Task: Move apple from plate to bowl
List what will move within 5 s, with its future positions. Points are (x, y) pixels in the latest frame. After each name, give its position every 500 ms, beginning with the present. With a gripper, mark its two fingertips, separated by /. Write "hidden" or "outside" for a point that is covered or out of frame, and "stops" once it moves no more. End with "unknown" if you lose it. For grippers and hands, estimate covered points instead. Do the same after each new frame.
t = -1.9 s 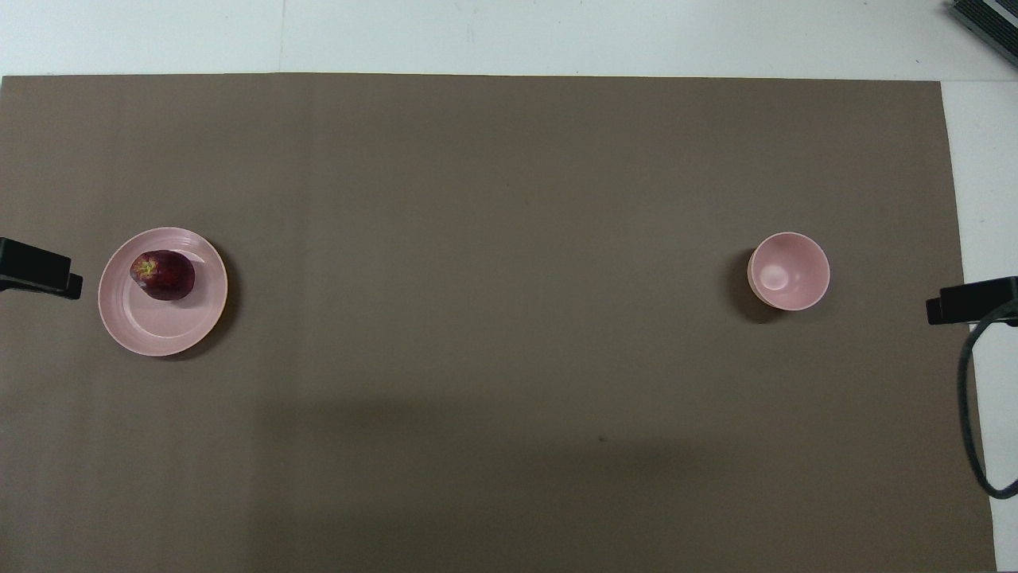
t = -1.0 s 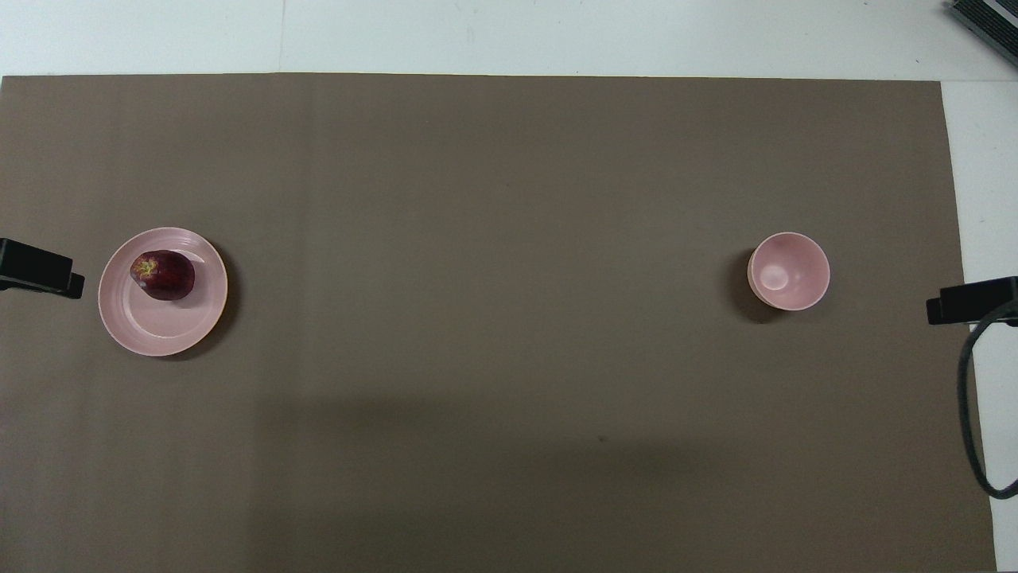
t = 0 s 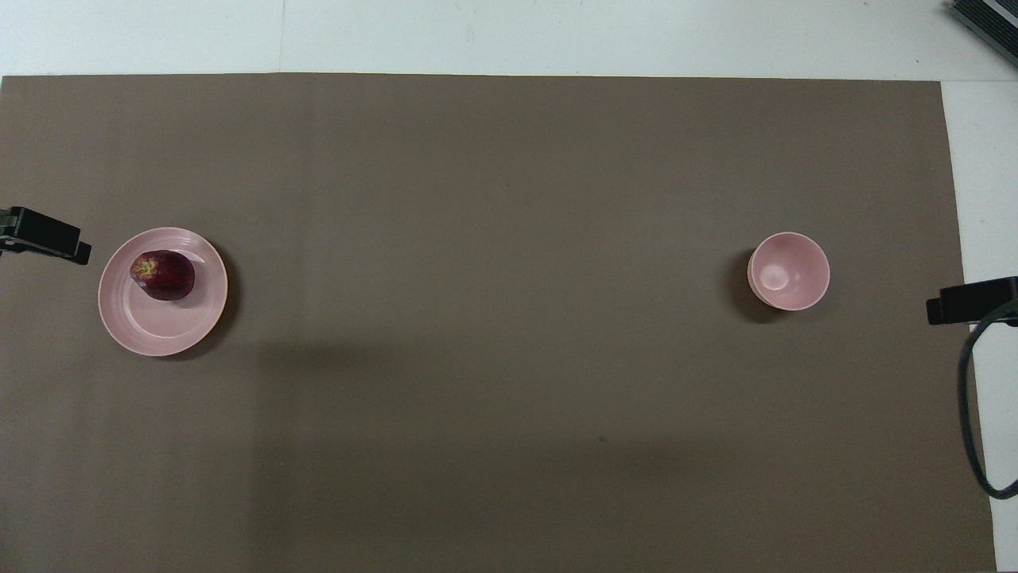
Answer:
dark red apple: (162, 274) (162, 274) (162, 274) (162, 274) (161, 274) (147, 265) (116, 250) (153, 247) (214, 243) (251, 233) (370, 261)
robot's left gripper: (78, 254)/outside (111, 260)/(41, 253) (162, 271)/(101, 265) (179, 267)/(123, 258) (188, 269)/(139, 261) (174, 259)/(128, 252) (147, 240)/(94, 238) (180, 233)/(122, 248) (246, 219)/(197, 252) (281, 205)/(240, 246) (399, 233)/(360, 285)
robot's right gripper: outside/(936, 312) outside/(936, 312) outside/(936, 312) outside/(936, 312) outside/(936, 312) outside/(936, 312) outside/(931, 312) (919, 312)/(841, 311) (780, 304)/(722, 279) (675, 279)/(637, 227) (583, 260)/(551, 217)

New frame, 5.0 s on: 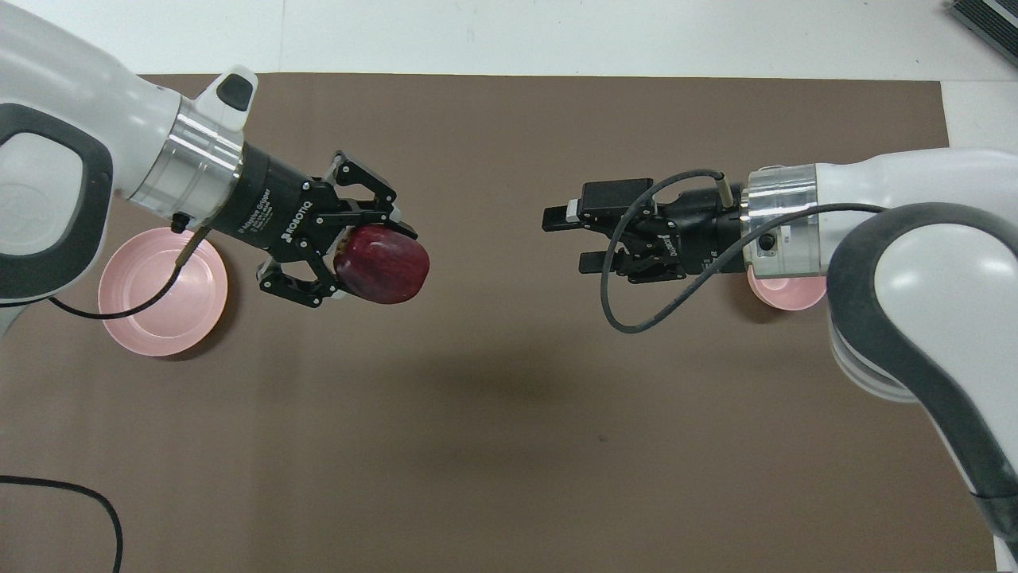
dark red apple: (382, 264) (464, 267) (532, 261) (583, 261) (593, 269) (571, 257) (602, 268) (605, 272) (615, 285) (675, 290) (732, 294)
robot's left gripper: (411, 236)/(372, 290) (506, 233)/(474, 299) (537, 224)/(513, 293) (605, 226)/(586, 296) (612, 233)/(592, 304) (585, 220)/(566, 291) (622, 232)/(603, 302) (623, 234)/(604, 305) (625, 230)/(599, 319) (578, 218)/(549, 300) (498, 225)/(458, 291)
robot's right gripper: (579, 260)/(547, 220) (577, 285)/(558, 254) (642, 286)/(644, 253) (598, 272)/(596, 236) (604, 265)/(601, 236) (610, 256)/(608, 229) (592, 257)/(585, 229) (586, 256)/(580, 229) (591, 261)/(588, 237) (627, 266)/(621, 244) (723, 273)/(699, 263)

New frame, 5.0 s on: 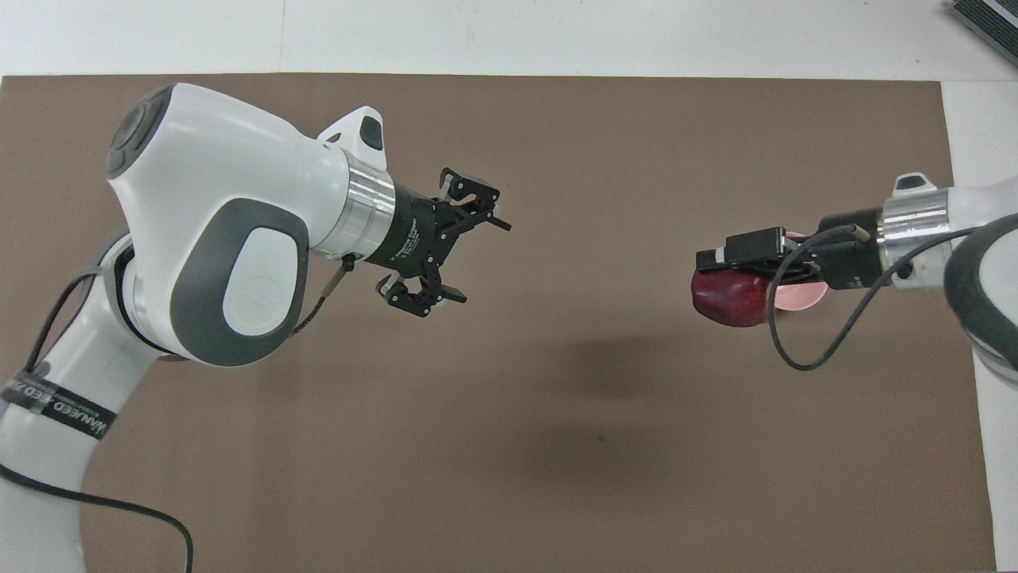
dark red apple: (732, 294) hidden hidden hidden hidden hidden hidden hidden (786, 266) stops
robot's left gripper: (503, 225)/(464, 292) (397, 210)/(344, 257) (277, 195)/(213, 215) (198, 208)/(125, 211) (144, 239)/(54, 243) (136, 262)/(42, 266) (137, 262)/(44, 266) (134, 271)/(40, 275) (123, 273)/(28, 276) stops
robot's right gripper: (719, 274)/(696, 262) (790, 268)/(753, 274) (821, 226)/(783, 246) (799, 213)/(763, 235) (786, 229)/(752, 250) (799, 234)/(764, 254) (796, 243)/(763, 263) (809, 231)/(759, 260) (841, 217)/(780, 242) (917, 242)/(838, 254) (1016, 275)/(922, 276)

